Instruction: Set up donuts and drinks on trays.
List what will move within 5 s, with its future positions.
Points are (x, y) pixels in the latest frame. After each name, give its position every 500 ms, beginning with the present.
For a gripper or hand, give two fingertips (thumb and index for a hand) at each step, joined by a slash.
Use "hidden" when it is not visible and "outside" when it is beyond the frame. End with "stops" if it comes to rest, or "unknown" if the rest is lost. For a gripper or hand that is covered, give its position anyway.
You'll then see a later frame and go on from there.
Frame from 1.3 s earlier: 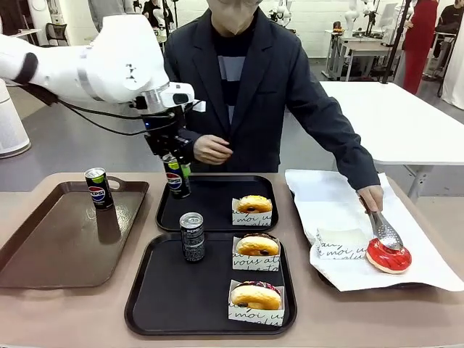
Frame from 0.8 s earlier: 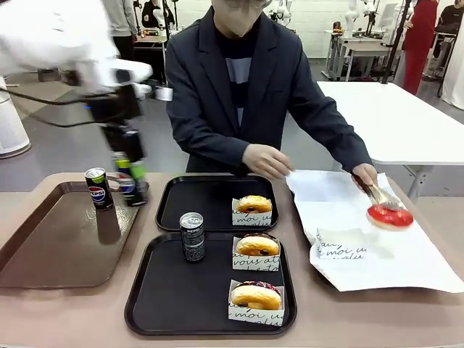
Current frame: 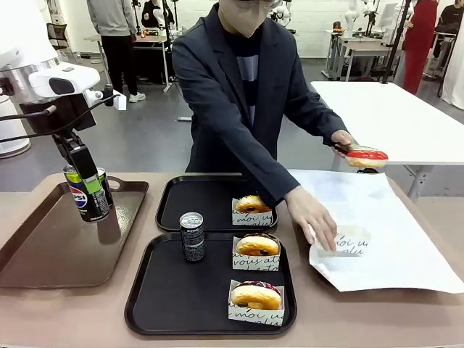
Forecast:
black and green Pepsi can: (87, 194) (87, 193) (104, 188) (139, 179) (159, 177) (145, 176) (151, 173) (156, 170) (165, 181) (174, 191) (175, 194)
red glazed donut: (366, 158) (311, 137) (219, 131) (213, 143) (228, 161) (248, 181) stops
white printed paper donut holder: (344, 241) (274, 162) (211, 155) (213, 155) (230, 170) (249, 186) stops
metal serving tongs: (352, 151) (313, 136) (253, 136) (249, 135) (267, 128) (302, 123) (291, 121) (279, 118) (278, 119) (277, 120) (279, 123)
human hand on the left: (326, 229)/(336, 236) (258, 155)/(261, 164) (197, 144)/(199, 157) (198, 145)/(200, 156) (214, 159)/(218, 171) (233, 178)/(238, 189) outside outside outside outside outside
human hand on the right: (348, 144)/(357, 149) (309, 131)/(320, 146) (265, 133)/(262, 143) (258, 131)/(256, 142) (276, 131)/(274, 142) (290, 131)/(297, 140) (280, 131)/(287, 140) (270, 131)/(276, 139) (268, 132)/(274, 140) (267, 132)/(272, 141) (270, 133)/(274, 144)
robot's left gripper: (95, 191)/(87, 181) (93, 193)/(85, 183) (111, 187)/(102, 178) (152, 176)/(140, 168) (174, 178)/(162, 172) (133, 169)/(122, 163) (102, 178)/(92, 171) (167, 166)/(153, 162) (186, 182)/(173, 175) (186, 195)/(171, 185) (189, 192)/(170, 180)

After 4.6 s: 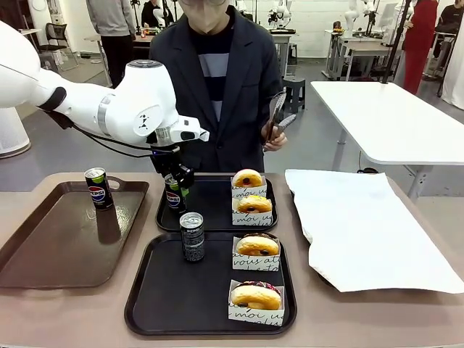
metal serving tongs: (277, 120) (280, 123) (281, 126) (281, 127) (281, 128) (281, 127) (279, 126) (278, 124) (271, 123) (268, 123) (275, 125)
robot's left gripper: (188, 195)/(169, 183) (189, 190)/(169, 178) (184, 183)/(160, 172) (171, 181)/(143, 171) (172, 182)/(144, 172) (149, 168)/(119, 163) (57, 157)/(20, 158) (57, 158)/(21, 158) (33, 149)/(13, 171) outside outside

